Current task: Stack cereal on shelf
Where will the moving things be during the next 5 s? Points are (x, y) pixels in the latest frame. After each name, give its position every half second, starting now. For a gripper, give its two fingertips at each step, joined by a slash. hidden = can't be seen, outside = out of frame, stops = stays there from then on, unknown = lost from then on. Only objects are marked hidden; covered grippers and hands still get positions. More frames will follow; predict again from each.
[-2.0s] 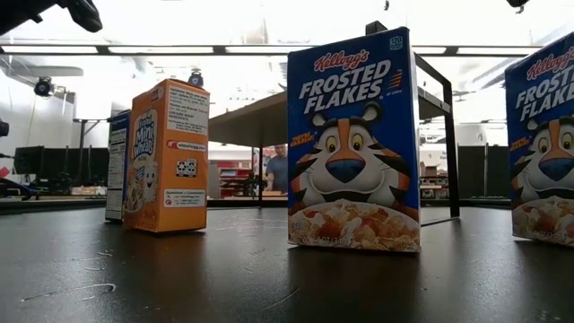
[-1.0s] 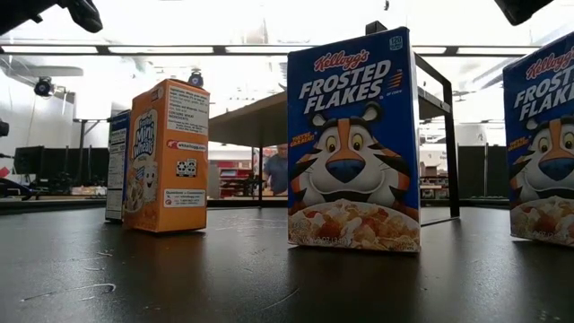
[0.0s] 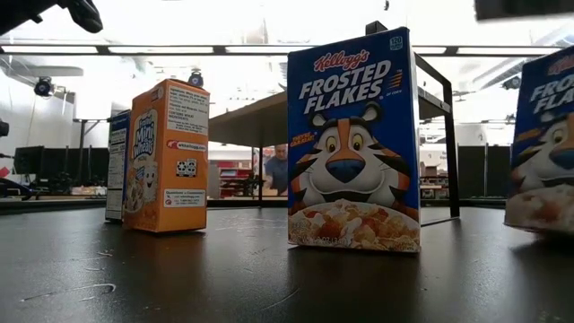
orange Mini-Wheats cereal box: hidden hidden (334, 29) (309, 65) (300, 75) (297, 76) (297, 77) (295, 80) (292, 87) (289, 89) (283, 92)
right gripper: outside outside (348, 11)/(373, 13) (322, 42)/(346, 44) (306, 36)/(322, 44) (300, 17)/(308, 31) (313, 24)/(316, 31) (309, 62)/(315, 63) (300, 76)/(306, 77) (298, 80)/(303, 81) (294, 84)/(300, 85)

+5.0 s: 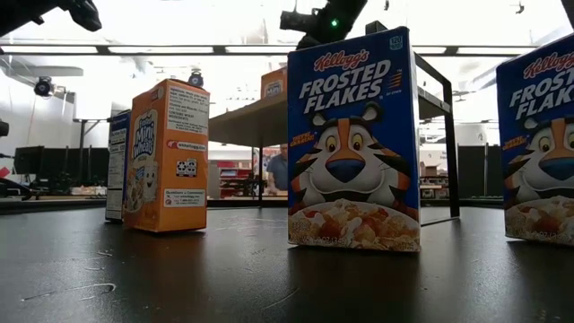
left gripper: outside outside outside outside outside (172, 32)/(178, 30) (161, 48)/(168, 47) (144, 82)/(157, 74) (138, 100)/(156, 88) (139, 106)/(159, 94) (137, 113)/(162, 101)
right gripper: (294, 84)/(300, 85) (287, 86)/(293, 87) (286, 75)/(292, 76) (301, 42)/(305, 42) (321, 11)/(325, 8) (336, 4)/(340, 2) (345, 8)/(349, 4) (348, 12)/(352, 8) stops

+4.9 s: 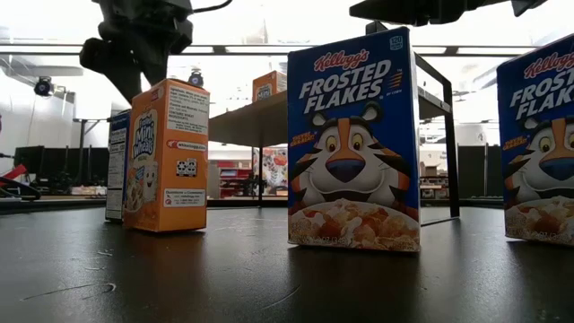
blue Frosted Flakes cereal box: (128, 167) (128, 167) (128, 167) (128, 167) (128, 167) (128, 167) (148, 133) (181, 77) (214, 20) (253, 34) (270, 56)
left gripper: (137, 112)/(161, 100) (134, 116)/(165, 108) (135, 118)/(165, 110) (135, 119)/(165, 111) (135, 118)/(163, 111) (130, 122)/(152, 118) outside outside outside (245, 7)/(236, 3) (259, 32)/(245, 27)

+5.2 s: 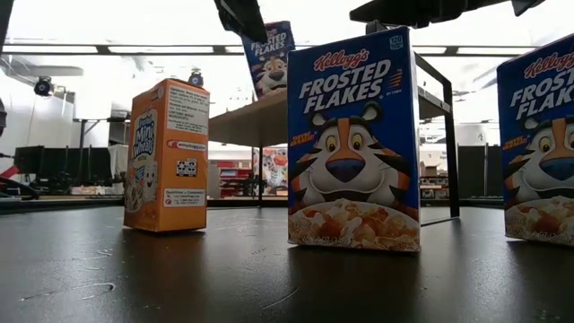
blue Frosted Flakes cereal box: (274, 63) (274, 67) (277, 69) (280, 71) (284, 73) (289, 75) (294, 76) (299, 78) (304, 79) (308, 79) (313, 80)
left gripper: (265, 42)/(249, 38) (271, 26)/(266, 24) (270, 43)/(266, 41) (268, 61)/(265, 59) (269, 76)/(265, 74) (273, 83)/(268, 82) (277, 90)/(272, 90) (283, 93)/(278, 93) (291, 92)/(287, 93) (296, 93)/(291, 94) (299, 94)/(295, 95)

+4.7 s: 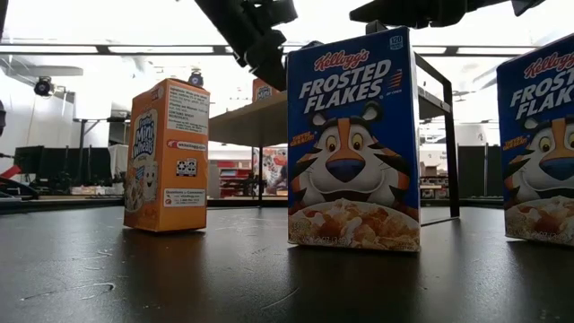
left gripper: (296, 95)/(291, 96) (302, 92)/(298, 93) (307, 91)/(302, 92) (308, 96)/(303, 97) (308, 95)/(304, 96) (310, 90)/(306, 90) (311, 86)/(307, 87) outside outside (229, 7)/(225, 4) (229, 7)/(225, 4)
right gripper: (349, 18)/(352, 13) (349, 18)/(352, 13) (349, 18)/(352, 13) (349, 21)/(352, 16) (349, 22)/(352, 17) (349, 22)/(352, 17) (355, 22)/(359, 18) (370, 23)/(374, 20) (422, 29)/(427, 27) (529, 41)/(536, 40) outside

